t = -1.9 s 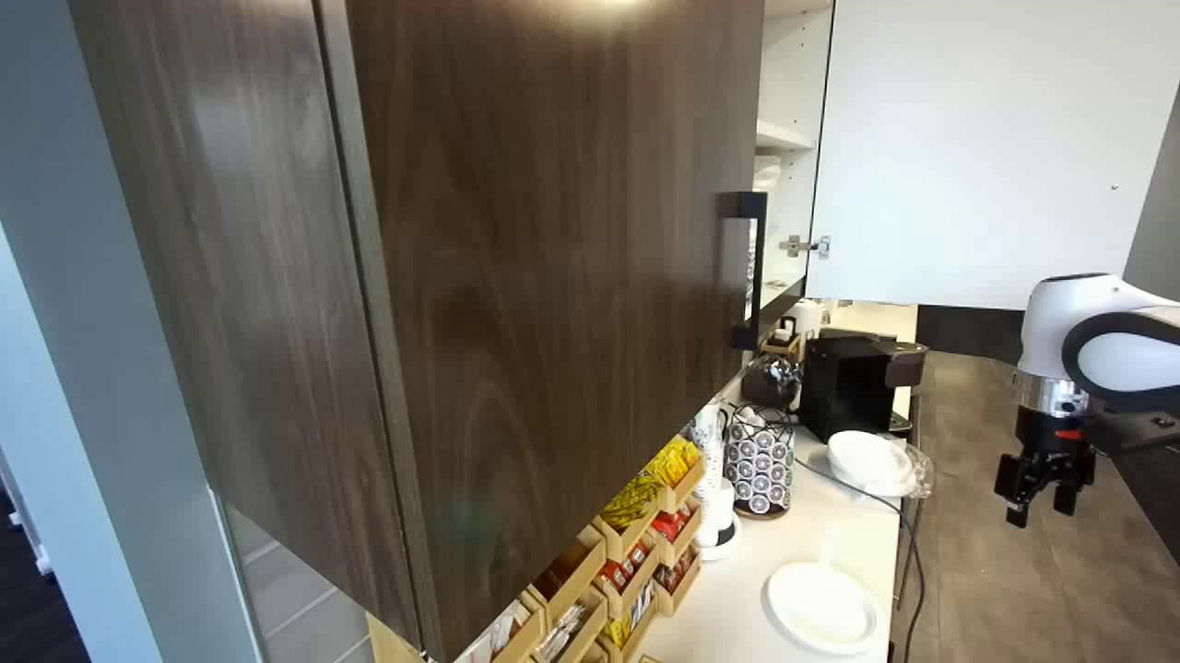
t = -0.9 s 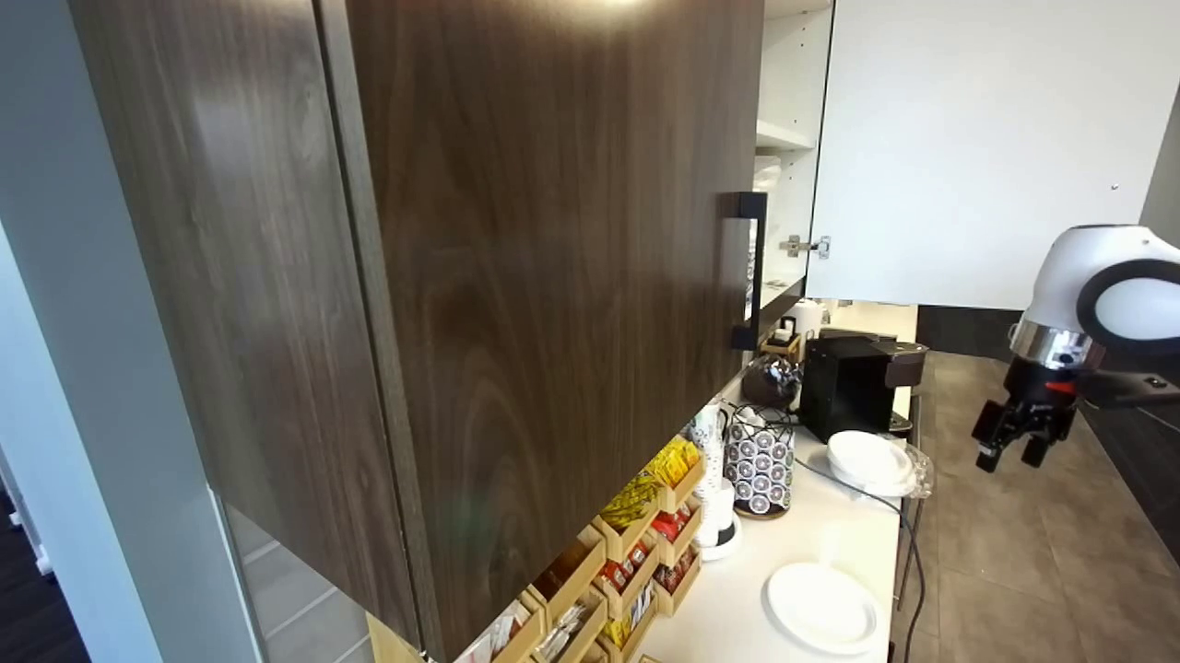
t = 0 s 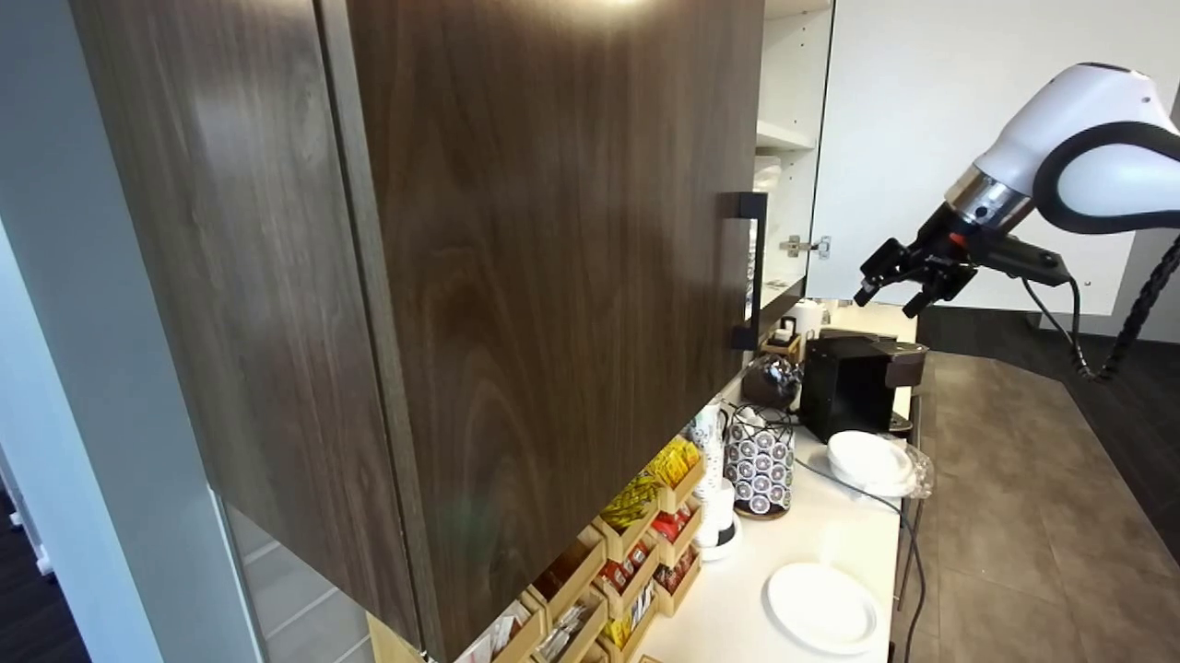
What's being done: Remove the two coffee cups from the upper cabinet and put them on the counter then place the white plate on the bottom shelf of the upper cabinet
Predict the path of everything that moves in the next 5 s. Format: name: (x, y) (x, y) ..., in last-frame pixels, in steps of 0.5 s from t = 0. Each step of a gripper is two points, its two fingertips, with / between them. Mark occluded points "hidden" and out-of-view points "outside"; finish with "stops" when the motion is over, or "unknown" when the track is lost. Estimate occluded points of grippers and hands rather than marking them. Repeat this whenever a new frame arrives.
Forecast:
patterned paper coffee cups: (747, 256) (747, 256) (747, 256) (747, 256) (747, 256) (747, 256) (755, 254) (756, 254) (780, 232) (829, 215) (863, 230)
gripper: (905, 313)/(861, 303) (896, 293)/(851, 279) (854, 253)/(813, 236) (816, 238)/(776, 225) (793, 237)/(754, 227) (797, 249)/(756, 242) (790, 252)/(771, 248) (775, 255)/(772, 254) (800, 222)/(798, 221) (866, 194)/(864, 193) (889, 209)/(887, 209)

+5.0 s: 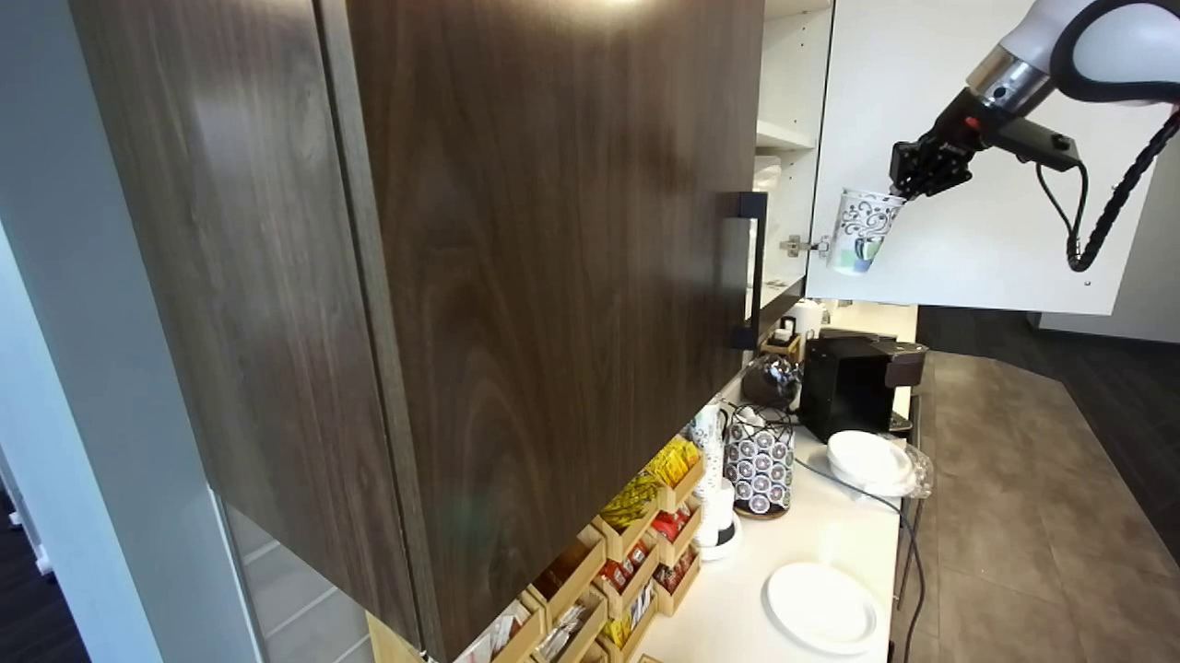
patterned paper coffee cups: (863, 230) (863, 235) (860, 271) (854, 327) (861, 380) (865, 394) (866, 399) (865, 426) (867, 456) (869, 475) (870, 483)
gripper: (889, 209)/(887, 209) (889, 211)/(887, 210) (886, 249)/(884, 248) (878, 309)/(875, 309) (884, 361)/(881, 361) (888, 377)/(886, 376) (889, 378)/(887, 378) (888, 412)/(886, 411) (885, 447)/(883, 446) (885, 459)/(883, 458) (891, 459)/(889, 458)

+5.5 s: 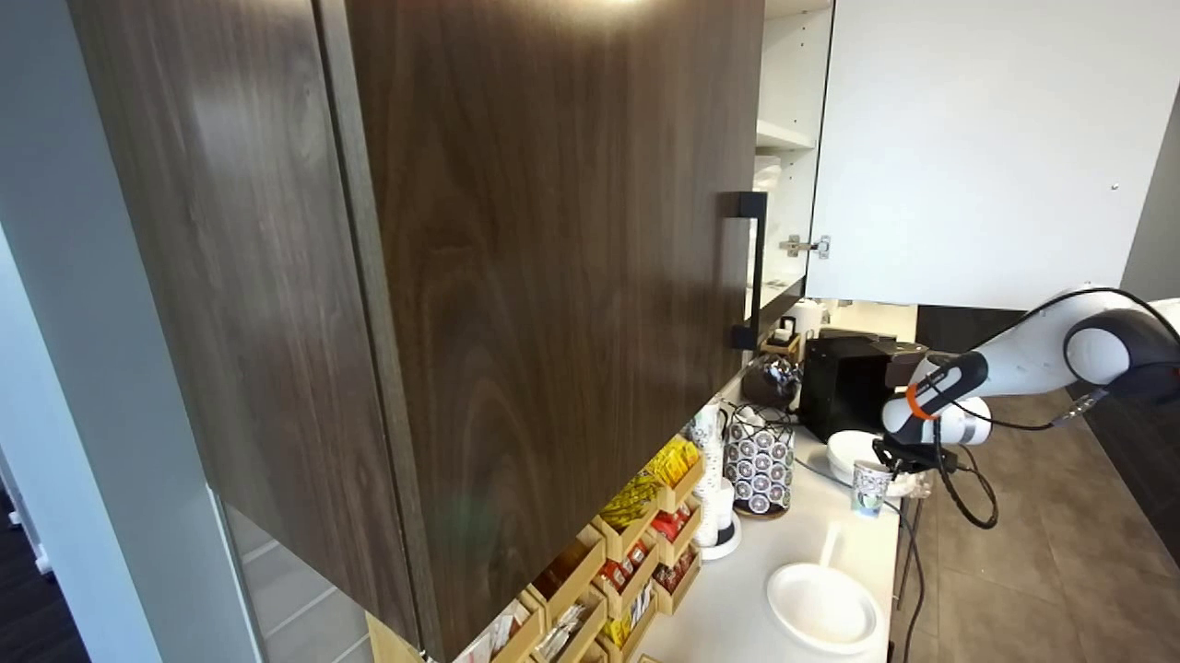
patterned paper coffee cups: (870, 490) (859, 490) (847, 490) stops
gripper: (892, 478)/(889, 478) (868, 475)/(866, 474) (862, 479)/(860, 478) (866, 484)/(852, 479) (877, 465)/(844, 452) (871, 455)/(836, 441) (882, 487)/(844, 477) (884, 517)/(847, 511) (883, 530)/(848, 524) (878, 568)/(850, 565) (866, 579)/(841, 576)

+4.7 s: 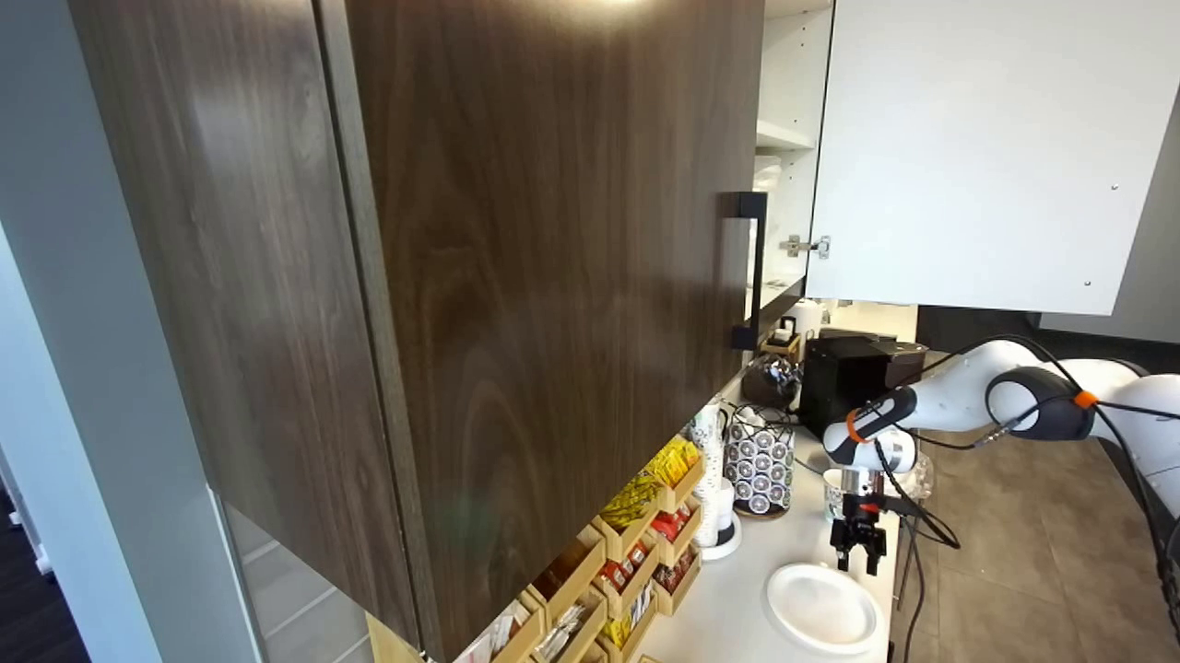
white plate: (824, 608) (824, 608) (824, 608) (824, 608) (821, 611) (819, 608) (820, 585) (819, 552) (818, 536) (832, 502) (861, 458)
gripper: (872, 575)/(846, 572) (865, 582)/(841, 578) (866, 586)/(846, 581) (866, 588)/(843, 581) (860, 595)/(851, 592) (858, 591)/(856, 590) (857, 564)/(856, 563) (857, 529)/(857, 528) (859, 525)/(858, 524) (865, 490)/(864, 489) (893, 446)/(892, 445)

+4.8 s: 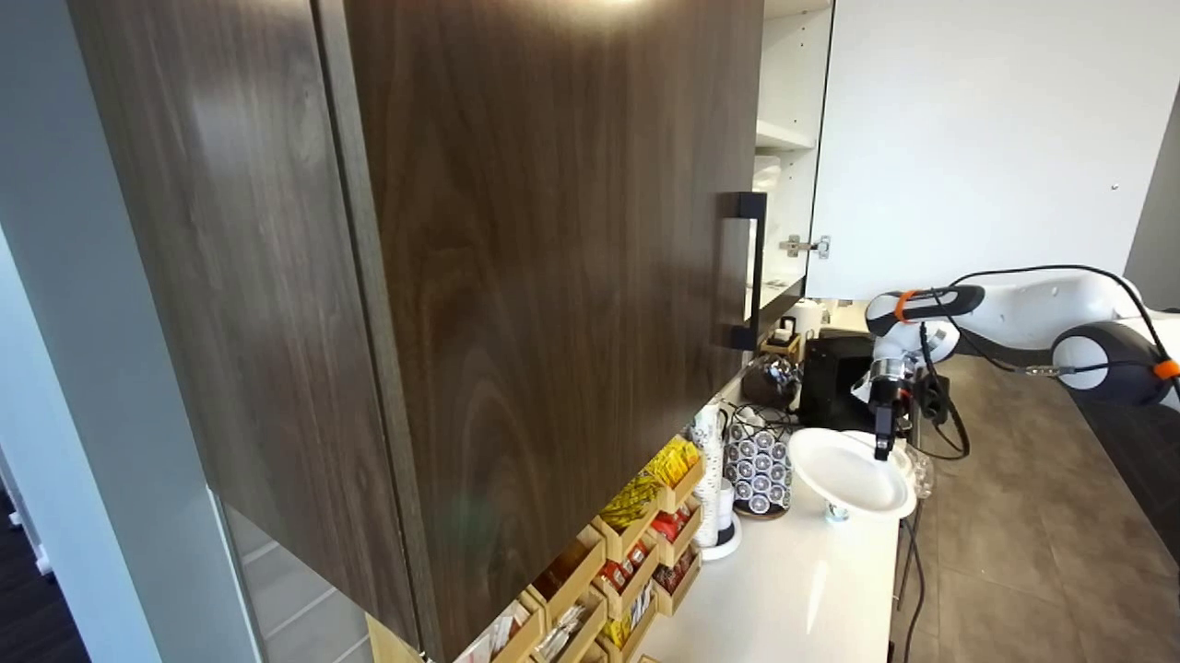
white plate: (852, 473) (874, 438) (874, 433) (876, 394) (878, 376) (869, 360) (850, 327) (819, 296) (788, 287) (767, 284) (755, 287)
gripper: (882, 464)/(882, 463) (902, 424)/(902, 423) (901, 420)/(901, 420) (908, 381)/(908, 380) (905, 363)/(905, 362) (902, 358)/(902, 357) (882, 322)/(882, 321) (861, 292)/(861, 290) (831, 288)/(831, 287) (812, 289)/(812, 288) (794, 290)/(794, 288)

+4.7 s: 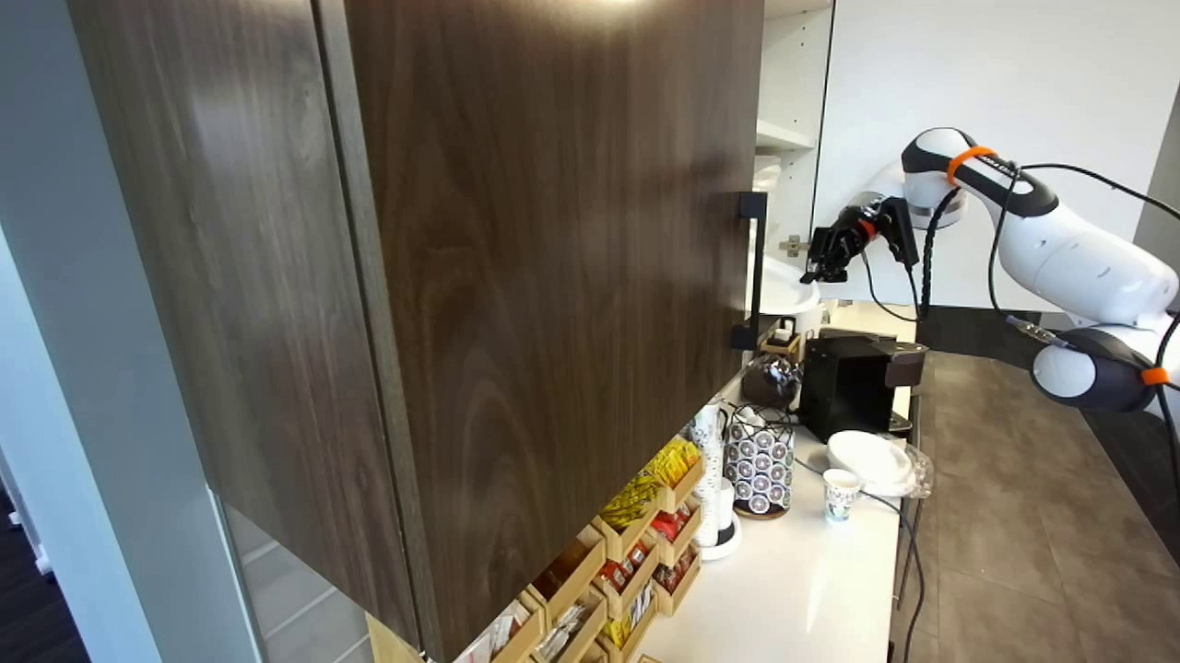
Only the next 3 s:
gripper: (805, 288)/(804, 287) (787, 290)/(786, 289) (786, 295)/(778, 277) (800, 289)/(785, 257) (820, 276)/(804, 252) (836, 247)/(823, 230) (847, 238)/(836, 224)

